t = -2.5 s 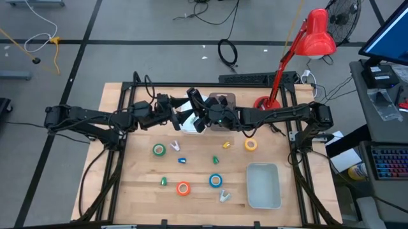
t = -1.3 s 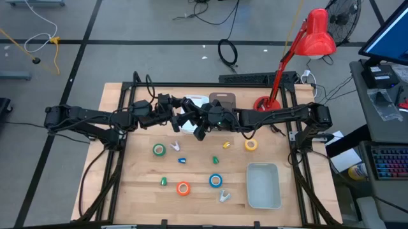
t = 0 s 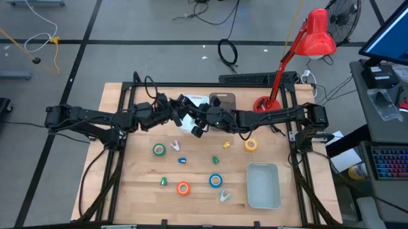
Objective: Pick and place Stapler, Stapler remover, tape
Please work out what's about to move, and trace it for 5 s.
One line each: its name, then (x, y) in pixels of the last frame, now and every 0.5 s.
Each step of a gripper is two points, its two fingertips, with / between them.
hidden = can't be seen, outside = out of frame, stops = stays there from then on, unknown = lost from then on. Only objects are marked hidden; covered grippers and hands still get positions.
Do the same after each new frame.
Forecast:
black stapler: (183, 113) (182, 113) (182, 113) (182, 113) (182, 114) (185, 112) (188, 109) (191, 106) (190, 109) (190, 111) (190, 113)
robot's left gripper: (189, 100)/(193, 104) (188, 98)/(192, 102) (188, 99)/(192, 103) (188, 99)/(192, 103) (188, 101)/(192, 105) (185, 100)/(189, 104) (189, 96)/(194, 99) (194, 94)/(200, 98) (193, 99)/(199, 102) (193, 102)/(199, 104) (193, 105)/(199, 106)
robot's right gripper: (190, 113)/(193, 108) (188, 112)/(191, 108) (189, 114)/(192, 109) (188, 115)/(192, 109) (191, 119)/(194, 112) (200, 126)/(204, 116) (211, 125)/(214, 115) (214, 127)/(218, 118) stops

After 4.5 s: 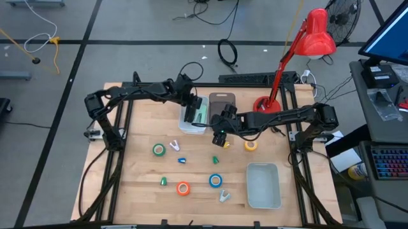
robot's left gripper: (193, 102)/(199, 104) (193, 105)/(199, 106) (192, 105)/(198, 106) (192, 106)/(198, 108) (194, 106)/(202, 109) (192, 102)/(200, 105) (189, 102)/(195, 106) (183, 117)/(186, 122) (177, 128)/(178, 132) (177, 140)/(178, 144) (178, 154)/(178, 160)
robot's right gripper: (213, 127)/(217, 119) (213, 127)/(217, 119) (211, 127)/(214, 118) (210, 127)/(214, 118) (210, 127)/(214, 118) (210, 127)/(214, 118) (213, 127)/(216, 118) (220, 132)/(222, 123) (239, 133)/(241, 125) (247, 133)/(248, 126) (247, 133)/(248, 126)

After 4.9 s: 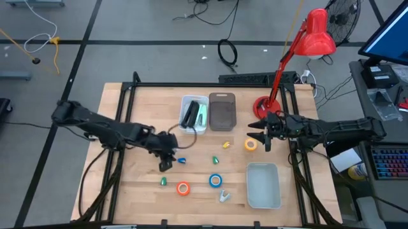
robot's left gripper: (175, 154)/(176, 160) (182, 155)/(181, 161) (183, 155)/(182, 162) (183, 154)/(182, 161) (179, 157)/(178, 163) (179, 156)/(178, 162) (179, 157)/(179, 163) (181, 157)/(181, 163) (182, 157)/(182, 162) (184, 153)/(184, 155) (194, 112)/(195, 114)

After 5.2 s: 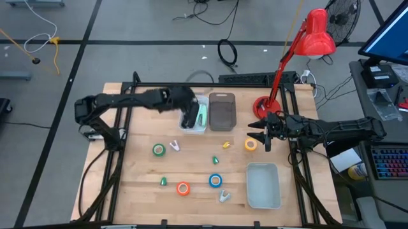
robot's left gripper: (189, 99)/(190, 101) (193, 101)/(195, 102) (188, 104)/(189, 105) (188, 102)/(190, 104) (188, 102)/(192, 105) (187, 96)/(193, 100) (195, 109)/(198, 113) (169, 144)/(171, 147) (155, 172)/(159, 175) (156, 178)/(161, 180) (156, 176)/(166, 178)

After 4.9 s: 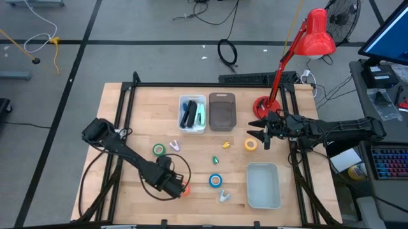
robot's left gripper: (157, 175)/(167, 177) (157, 178)/(165, 180) (161, 181)/(167, 182) (163, 179)/(165, 179) (175, 141)/(177, 141) (190, 96)/(191, 96) (196, 97)/(198, 98) (195, 99)/(196, 100) (200, 100)/(202, 102) stops

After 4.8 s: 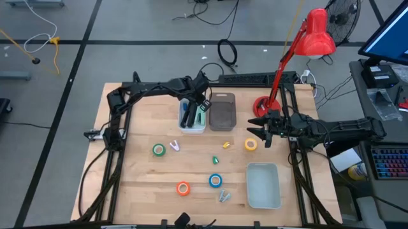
robot's left gripper: (201, 98)/(203, 100) (201, 100)/(203, 101) (200, 99)/(204, 102) (197, 92)/(203, 97) (211, 117)/(212, 124) (215, 147)/(213, 152) (221, 155)/(218, 159) (217, 156)/(215, 160) stops
robot's right gripper: (247, 128)/(248, 121) (247, 128)/(248, 121) (247, 128)/(248, 121) (247, 128)/(248, 121) (247, 128)/(248, 121) (247, 128)/(248, 121) (247, 128)/(248, 121) (253, 129)/(254, 122) (259, 133)/(259, 125) stops

